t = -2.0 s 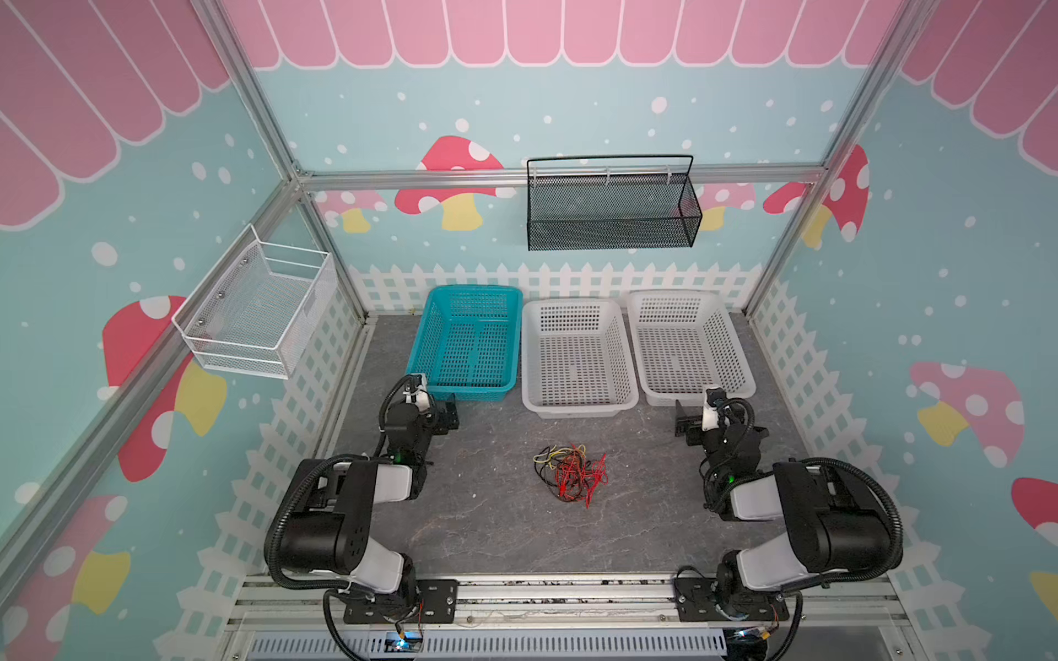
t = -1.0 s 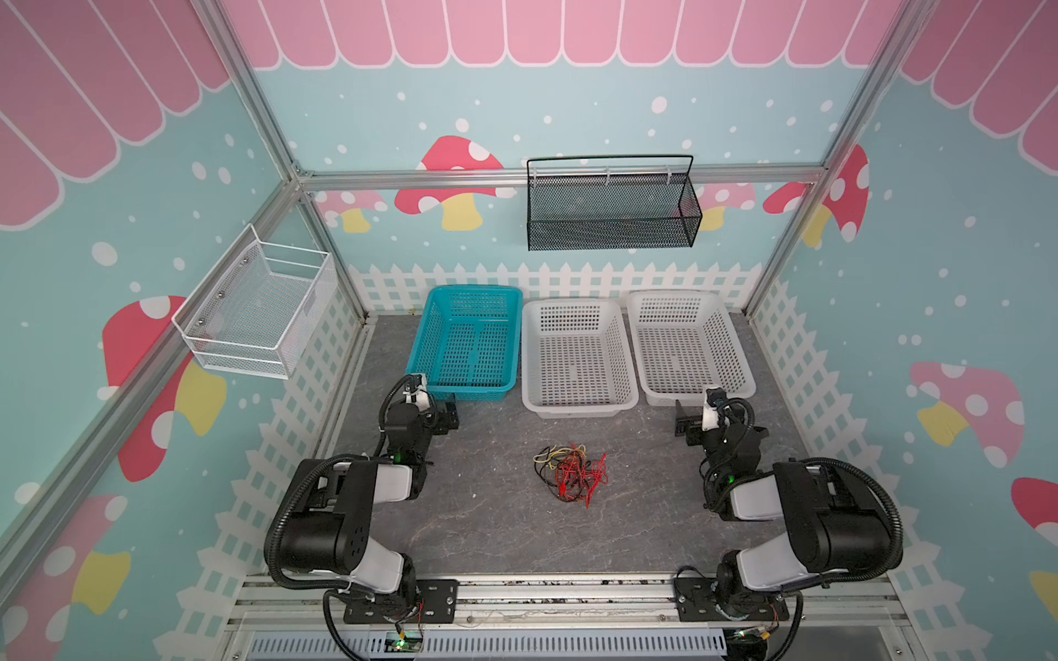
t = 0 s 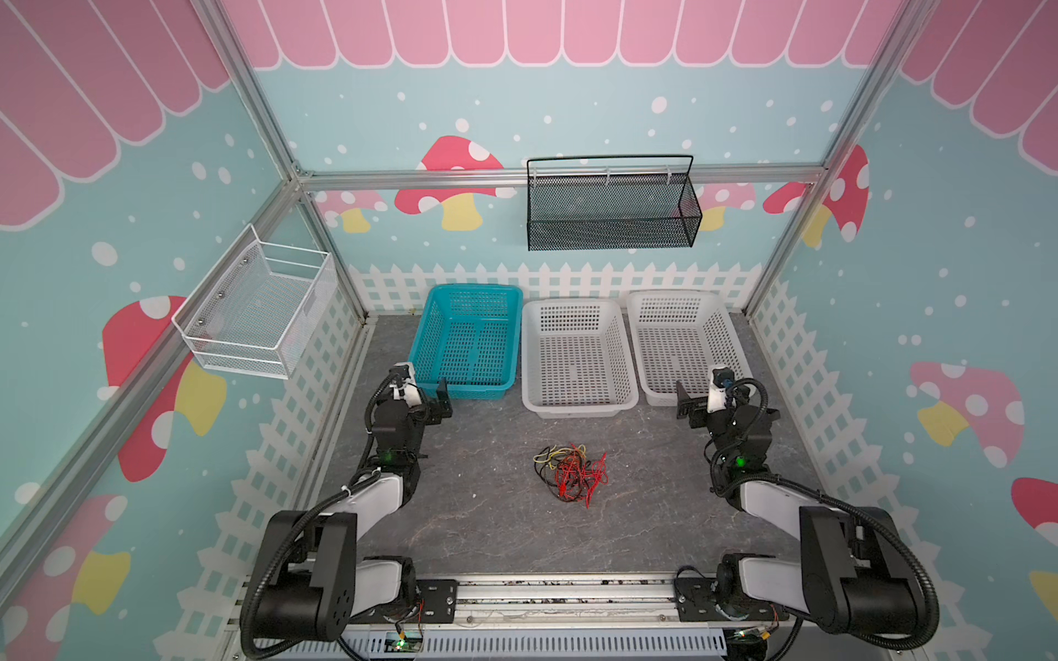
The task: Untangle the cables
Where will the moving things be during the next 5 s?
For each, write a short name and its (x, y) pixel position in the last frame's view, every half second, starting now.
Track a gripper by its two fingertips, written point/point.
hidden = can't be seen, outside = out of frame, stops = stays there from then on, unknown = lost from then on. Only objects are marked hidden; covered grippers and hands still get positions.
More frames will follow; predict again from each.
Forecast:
thin red cable: (580, 474) (580, 474) (580, 474) (580, 474) (582, 475) (581, 466) (576, 453) (573, 448) (572, 445) (572, 439) (572, 429)
robot's left gripper: (401, 383)/(444, 380) (422, 382)/(465, 379) (474, 416)/(516, 424) (496, 432)/(537, 447) (502, 431)/(543, 447) (515, 429)/(553, 451) (534, 435)/(566, 459) (550, 437)/(564, 447) (557, 437)/(558, 438) (548, 436)/(549, 437) (533, 433)/(534, 434)
robot's right gripper: (680, 382)/(722, 378) (675, 382)/(711, 383) (631, 409)/(661, 406) (598, 454)/(621, 452) (591, 458)/(596, 458) (587, 442)/(587, 442) (570, 428)/(570, 428) (568, 426)/(568, 426) (575, 419)/(575, 419) (597, 417)/(597, 417) (627, 411)/(627, 411)

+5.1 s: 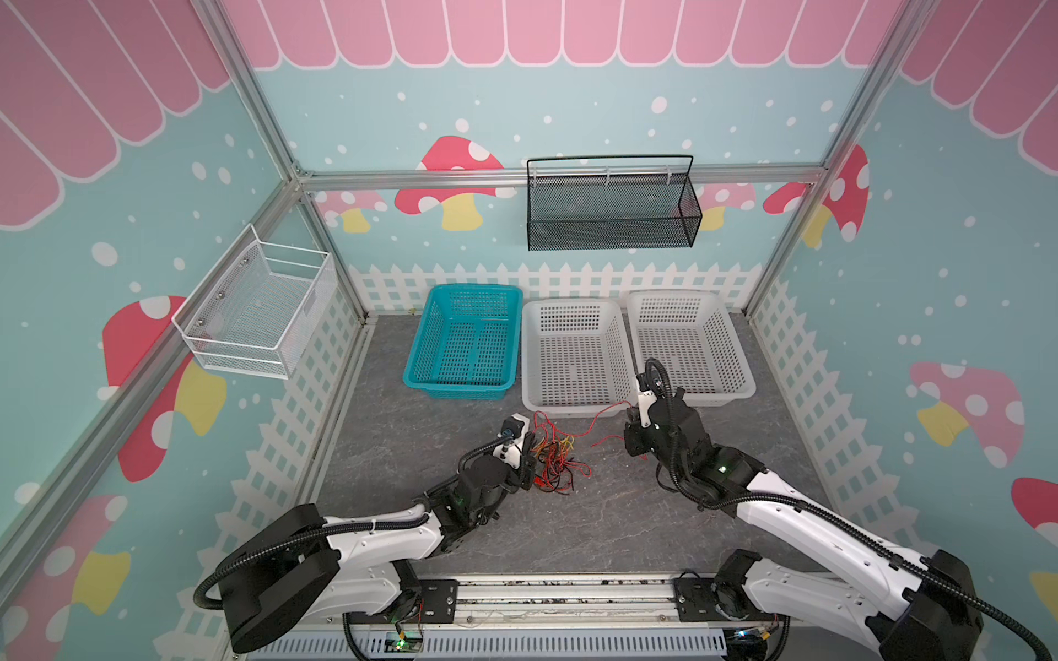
thin red cable: (572, 426) (567, 426) (577, 415) (614, 368) (659, 349) (678, 361) stops
robot's left gripper: (532, 434)/(533, 435) (536, 439)/(539, 441) (524, 432)/(551, 447) (518, 431)/(548, 447) (514, 432)/(545, 447) (509, 432)/(541, 447) (504, 434)/(536, 449) (500, 446)/(530, 458) (503, 458)/(530, 470) (508, 458)/(535, 469) (516, 456)/(538, 465)
robot's right gripper: (628, 411)/(628, 411) (609, 407)/(609, 407) (605, 397)/(605, 397) (637, 353)/(637, 353) (697, 337)/(697, 337) (701, 343)/(703, 344) (683, 341)/(708, 347) (632, 367)/(655, 364) (586, 409)/(605, 400) (556, 453)/(574, 444) (548, 453)/(561, 447)

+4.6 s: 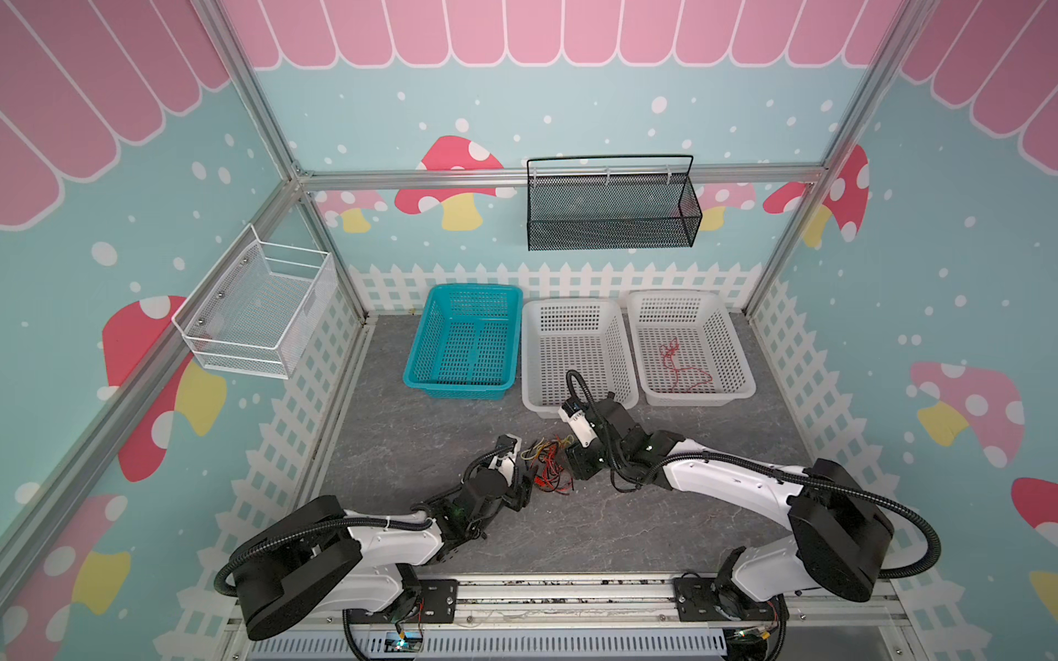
red cable with clip: (550, 468) (550, 466) (550, 465) (546, 463) (541, 460) (536, 458) (534, 460) (533, 462) (532, 463) (532, 458) (532, 451)
yellow cable: (546, 451) (544, 449) (544, 446) (539, 446) (531, 448) (522, 449) (519, 451) stops
robot's left gripper: (510, 457)/(537, 468) (516, 456)/(538, 465) (517, 454)/(538, 463) (521, 453)/(535, 459) (523, 451)/(524, 452) (513, 448)/(514, 448) (511, 447)/(513, 448) (510, 445)/(512, 445) stops
robot's right gripper: (554, 456)/(572, 448) (548, 454)/(559, 449) (552, 452)/(553, 452) (546, 444)/(546, 444) (560, 440)/(560, 440) (572, 447)/(579, 443) (559, 444)/(568, 438) (550, 443)/(560, 437) (524, 436)/(536, 425) (527, 424)/(527, 424) (534, 417)/(534, 417)

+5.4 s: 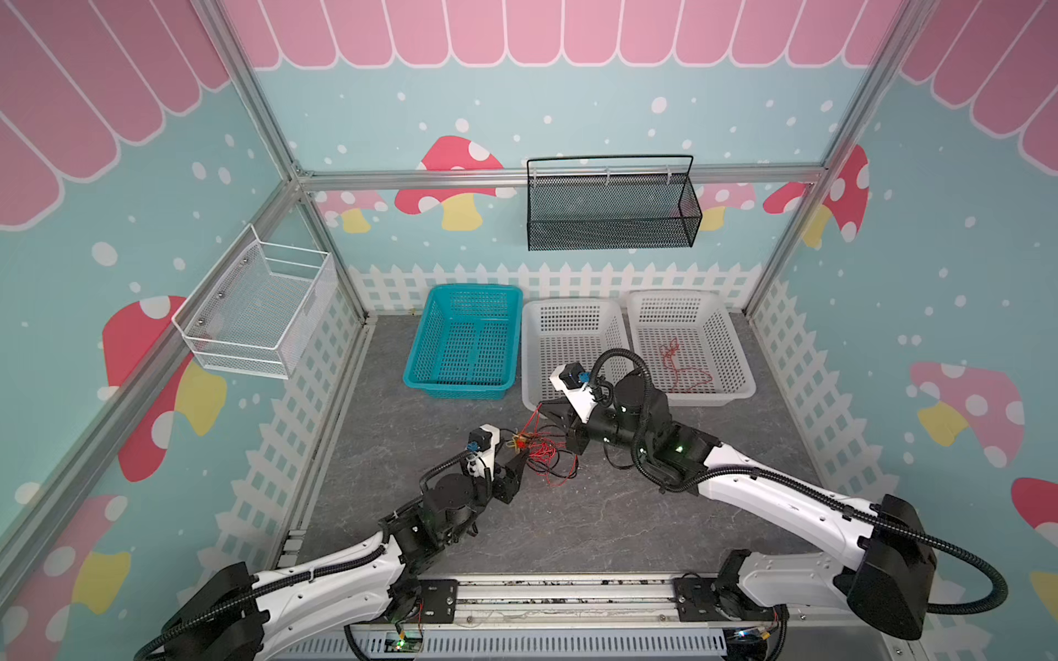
red cable with clip: (537, 445) (535, 440) (538, 431) (542, 429) (538, 448) (538, 447) (550, 423) (554, 413) (552, 412) stops
yellow cable: (519, 443) (527, 430) (539, 428) (536, 436) (527, 447) (519, 448) (512, 441) (503, 439) stops
robot's left gripper: (505, 440)/(528, 450) (515, 445)/(519, 446) (509, 450)/(510, 451) (503, 450)/(504, 451) (505, 447)/(506, 447) (501, 448)/(503, 448) (497, 449)/(498, 450) (488, 448)/(507, 452) (499, 446)/(522, 459) (519, 460)/(539, 477) (537, 449)/(548, 457)
robot's right gripper: (539, 406)/(539, 406) (543, 401)/(543, 401) (557, 391)/(557, 391) (569, 389)/(569, 389) (549, 409)/(549, 409) (548, 414)/(548, 414) (572, 387)/(572, 387) (579, 371)/(579, 371) (572, 371)/(572, 371) stops

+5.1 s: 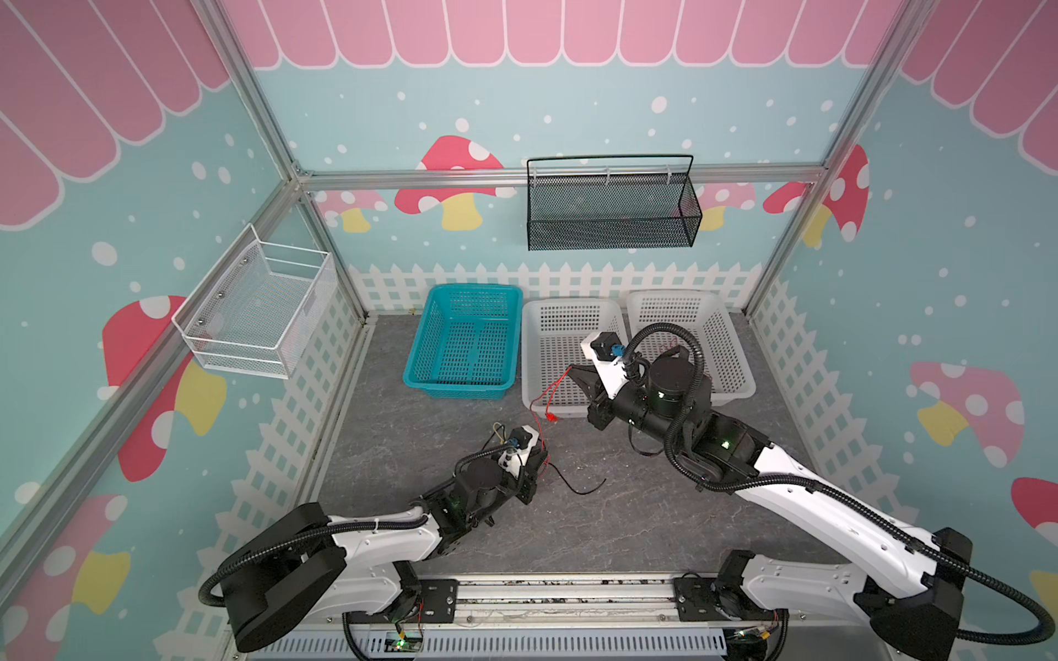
red cable with clip: (547, 407) (541, 402) (532, 401) (534, 416) (529, 428) (527, 430) (527, 430) (527, 426) (529, 390) (526, 373) (537, 361)
red cable with clip: (532, 459) (533, 458) (534, 456) (533, 458) (537, 458) (538, 459) (539, 459) (539, 459) (537, 435) (527, 449) (528, 449)
yellow cable: (499, 436) (503, 443) (510, 454) (515, 463) (519, 472) (520, 474) (517, 474) (519, 474) (527, 443) (509, 445) (509, 441)
robot's left gripper: (542, 450)/(546, 453) (546, 440)/(547, 441) (536, 413)/(537, 414) (533, 405)/(534, 406) (535, 401)/(536, 402) (536, 403)/(537, 404) (536, 405)/(537, 406) (530, 404)/(537, 408) (503, 409)/(527, 422) (508, 428)/(531, 442) (507, 425)/(530, 438)
robot's right gripper: (569, 370)/(569, 370) (576, 365)/(576, 365) (572, 381)/(572, 381) (561, 409)/(561, 409) (537, 424)/(537, 424) (526, 429)/(528, 425) (520, 429)/(523, 423) (524, 420)/(524, 420) (534, 384)/(535, 384) (530, 371)/(531, 370) (537, 355)/(537, 354)

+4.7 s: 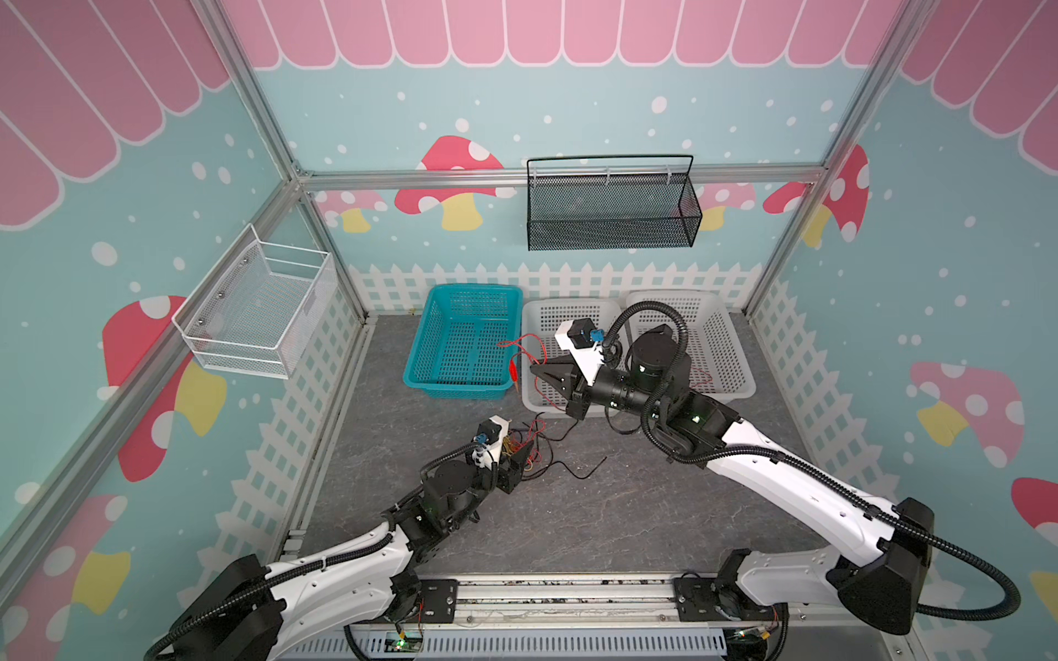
red cable with clip: (527, 370) (545, 353) (559, 352) (558, 375) (557, 377) (557, 377) (558, 377) (567, 355) (583, 312) (656, 347) (673, 365)
robot's left gripper: (509, 428)/(532, 442) (505, 425)/(528, 437) (499, 429)/(523, 439) (499, 429)/(523, 439) (498, 429)/(521, 439) (492, 429)/(517, 438) stops
robot's right gripper: (534, 367)/(534, 366) (547, 329)/(547, 328) (560, 327)/(561, 327) (557, 335)/(576, 330) (554, 334)/(576, 327) (540, 362)/(562, 353) (538, 359)/(552, 352) (547, 356)/(547, 356) (578, 296)/(579, 296) (656, 305)/(656, 305) (666, 348)/(678, 349)

